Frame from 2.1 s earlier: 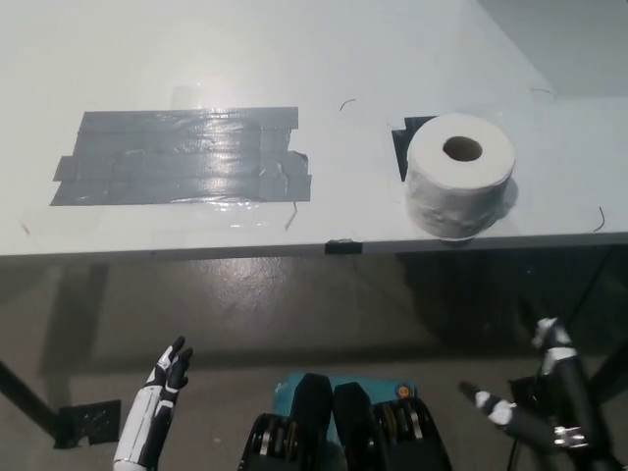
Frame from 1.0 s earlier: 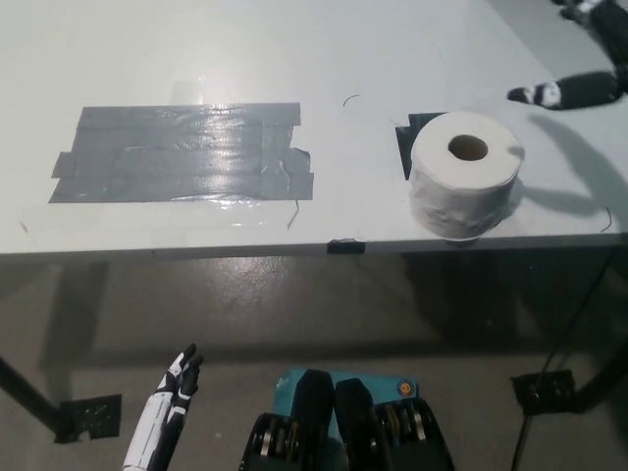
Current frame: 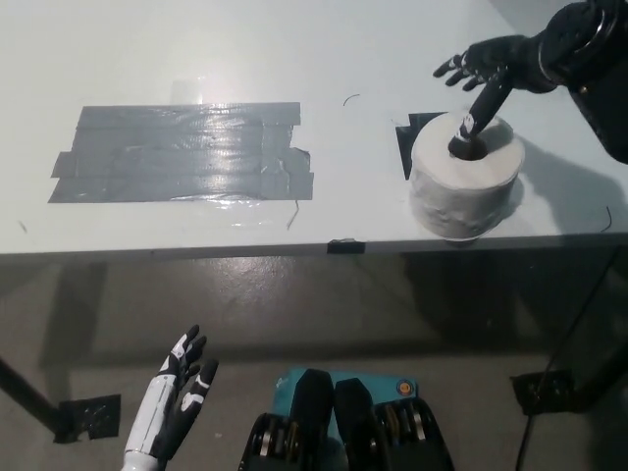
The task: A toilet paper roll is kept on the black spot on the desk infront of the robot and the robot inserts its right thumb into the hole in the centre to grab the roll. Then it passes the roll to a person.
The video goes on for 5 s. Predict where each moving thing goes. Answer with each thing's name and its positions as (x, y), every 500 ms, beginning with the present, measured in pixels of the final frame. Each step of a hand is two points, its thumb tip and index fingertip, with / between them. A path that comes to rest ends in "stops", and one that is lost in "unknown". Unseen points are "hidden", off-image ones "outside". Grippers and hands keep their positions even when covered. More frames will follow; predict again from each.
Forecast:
white toilet paper roll: (464, 176) (464, 176) (464, 176) (464, 176) (464, 176) (463, 176) (458, 175) (451, 173) (456, 166) (475, 152) (484, 132)
left robot hand: (214, 361)/(196, 327) (213, 358)/(196, 325) (213, 354)/(198, 320) (214, 350)/(199, 316) (214, 345)/(199, 312) (215, 338)/(200, 304) (217, 332)/(202, 297) (221, 324)/(203, 288) (224, 315)/(204, 278) (222, 311)/(204, 273) (221, 307)/(205, 269)
right robot hand: (454, 151)/(435, 75) (461, 144)/(449, 61) (463, 136)/(455, 55) (466, 152)/(453, 73) (461, 161)/(440, 90) (453, 167)/(434, 103) (446, 167)/(440, 110) (438, 163)/(443, 112) (450, 153)/(460, 107) (478, 142)/(493, 116) (492, 131)/(503, 144)

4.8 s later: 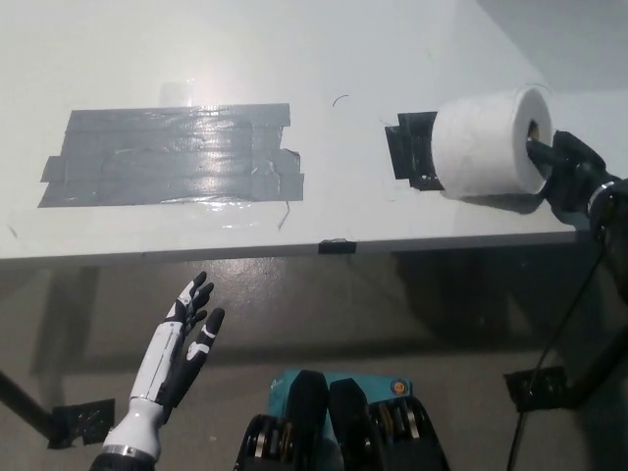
white toilet paper roll: (492, 142) (473, 117) (493, 30) (458, 2) (455, 16) (423, 19) (380, 39) (372, 44) (359, 42) hidden hidden
left robot hand: (220, 310)/(204, 273) (222, 302)/(206, 264) (225, 263)/(213, 225) (221, 250)/(216, 215) (224, 251)/(216, 215) (227, 256)/(216, 220) (229, 260)/(217, 223) (233, 261)/(218, 223) (237, 261)/(220, 223) stops
right robot hand: (500, 139)/(515, 142) (480, 119)/(485, 146) (494, 31)/(483, 62) (463, 2)/(449, 28) (461, 16)/(449, 42) (432, 18)/(428, 32) (389, 38)/(407, 25) (383, 46)/(408, 8) (375, 50)/(401, 0) (463, 14)/(495, 0) (478, 39)/(530, 0)
human hand: outside outside outside outside (333, 23)/(349, 120) (316, 27)/(343, 122) (311, 14)/(319, 105) (318, 2)/(329, 97) (307, 1)/(327, 96) outside outside

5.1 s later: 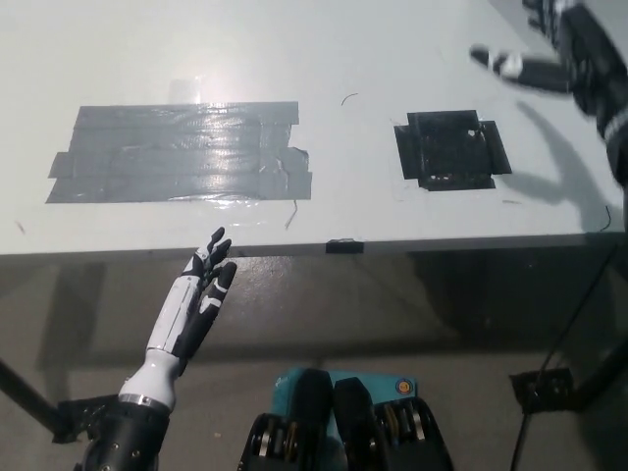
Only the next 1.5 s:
left robot hand: (232, 263)/(222, 229) (234, 300)/(219, 269) (241, 339)/(224, 307) (245, 347)/(228, 312)
right robot hand: (472, 53)/(530, 0) (461, 265)/(503, 167) (433, 365)/(465, 282) (436, 417)/(458, 341)

